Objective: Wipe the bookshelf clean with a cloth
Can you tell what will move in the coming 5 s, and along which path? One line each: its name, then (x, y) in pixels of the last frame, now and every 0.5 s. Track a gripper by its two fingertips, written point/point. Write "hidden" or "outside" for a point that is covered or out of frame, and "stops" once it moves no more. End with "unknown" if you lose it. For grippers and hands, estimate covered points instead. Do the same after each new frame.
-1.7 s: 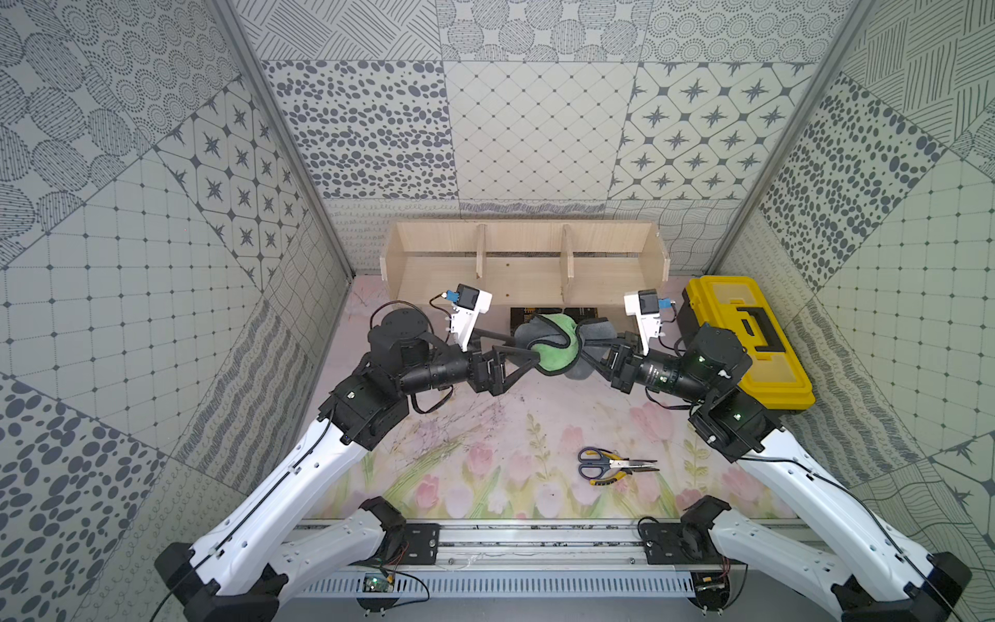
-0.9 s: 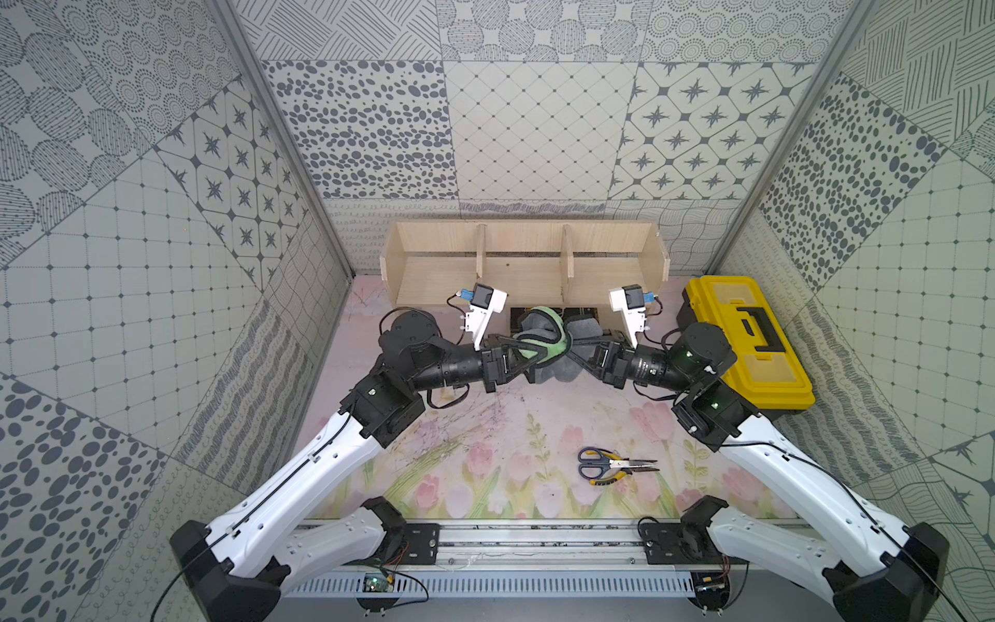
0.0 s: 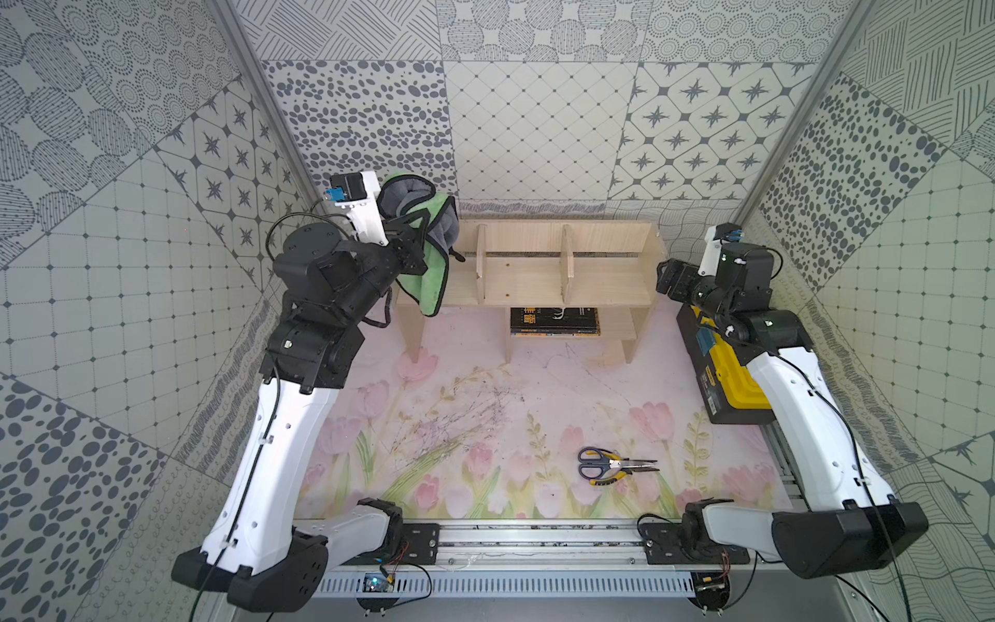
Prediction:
green and grey cloth: (423, 235) (431, 257) (438, 280) (437, 268) (417, 248) (407, 236) (435, 234) (447, 255) (432, 271) (403, 231) (406, 228)
robot's left gripper: (423, 212)/(426, 212) (433, 258)/(435, 258) (427, 285)/(458, 277) (444, 267)/(447, 266) (397, 242)/(401, 240) (377, 217)/(381, 215) (411, 216)/(415, 215) (465, 252)/(469, 252) (429, 289)/(433, 289) (393, 221)/(398, 220) (394, 221)/(399, 219)
robot's right gripper: (659, 266)/(696, 276) (653, 257)/(674, 260) (658, 258)/(666, 258) stops

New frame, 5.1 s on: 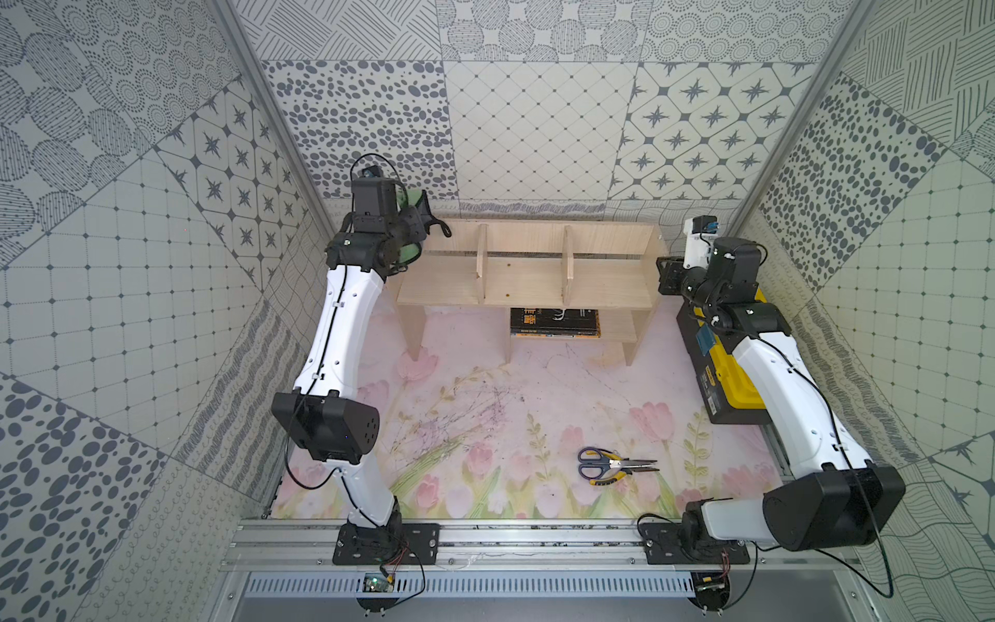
green and grey cloth: (407, 229) (460, 241) (433, 270) (437, 277) (447, 277) (440, 274) (407, 253) (433, 237) (478, 245) (516, 283) (523, 288)
robot's left gripper: (405, 221)/(410, 219) (470, 237)/(474, 237) (430, 271)/(434, 270) (438, 265)/(443, 265) (439, 271)/(469, 266) (449, 269)/(451, 269) (409, 240)/(414, 239) (403, 225)/(408, 224) (490, 223)/(495, 223) (525, 277)/(529, 278) (528, 281)/(532, 281)

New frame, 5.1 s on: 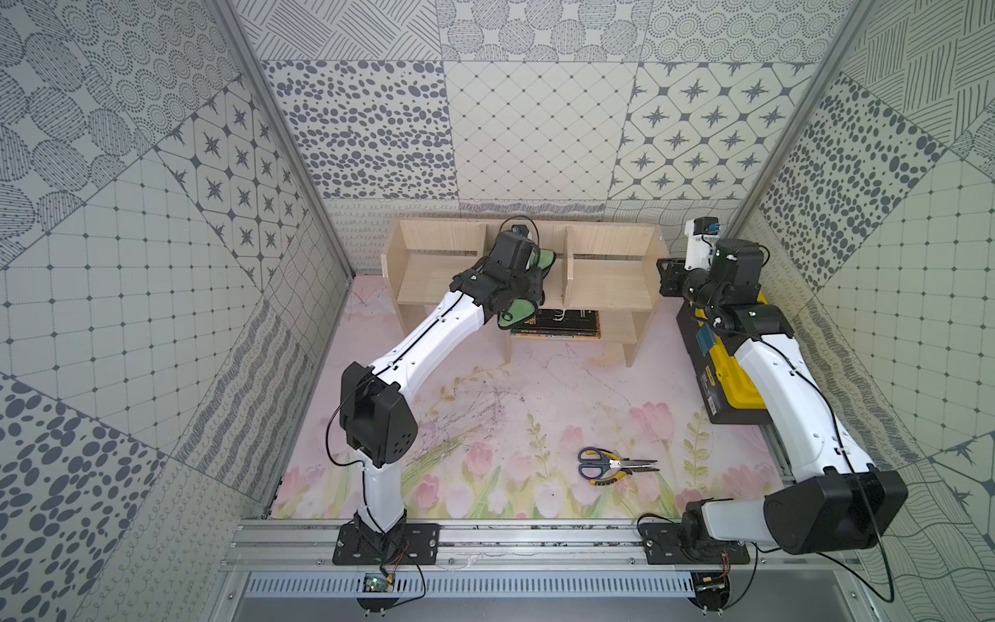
green and grey cloth: (524, 288) (522, 232) (543, 260) (517, 288) (505, 263) (476, 228) (535, 245) (549, 279) (568, 261) (570, 270) (556, 291)
robot's left gripper: (528, 276)/(533, 276) (524, 215)/(529, 214) (553, 249)/(558, 250) (520, 281)/(525, 281) (509, 237)/(514, 237) (473, 217)/(478, 217) (544, 233)/(549, 234) (561, 282)/(565, 284) (583, 249)/(588, 252) (583, 261)/(588, 264) (564, 280)/(568, 284)

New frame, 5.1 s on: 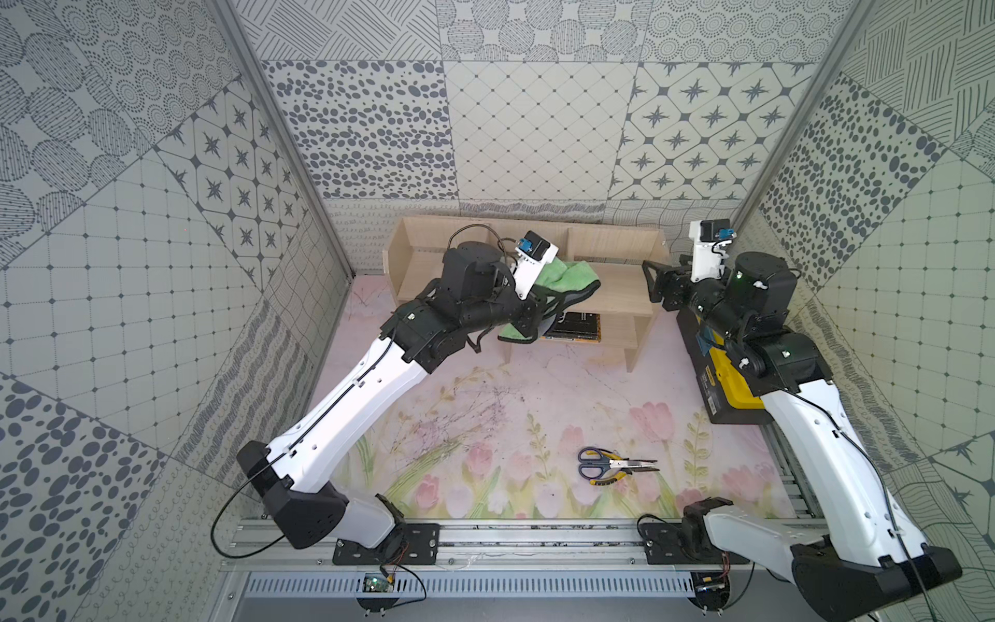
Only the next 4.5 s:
green and grey cloth: (552, 295) (537, 332) (529, 375) (528, 414) (530, 407) stops
robot's left gripper: (556, 290)/(561, 294) (540, 330)/(543, 334) (543, 398)/(547, 400) (537, 410)/(541, 412) (523, 384)/(553, 395) (501, 360)/(540, 374) (363, 329)/(407, 315) (363, 382)/(401, 370) (378, 377)/(415, 365) (396, 371)/(432, 365)
robot's right gripper: (643, 264)/(679, 259) (542, 324)/(567, 298) (564, 378)/(591, 363) (648, 338)/(651, 339) (653, 325)/(655, 325) (653, 323)/(659, 325) (665, 354)/(703, 370) (663, 358)/(703, 369) (642, 359)/(679, 363) (639, 355)/(675, 358)

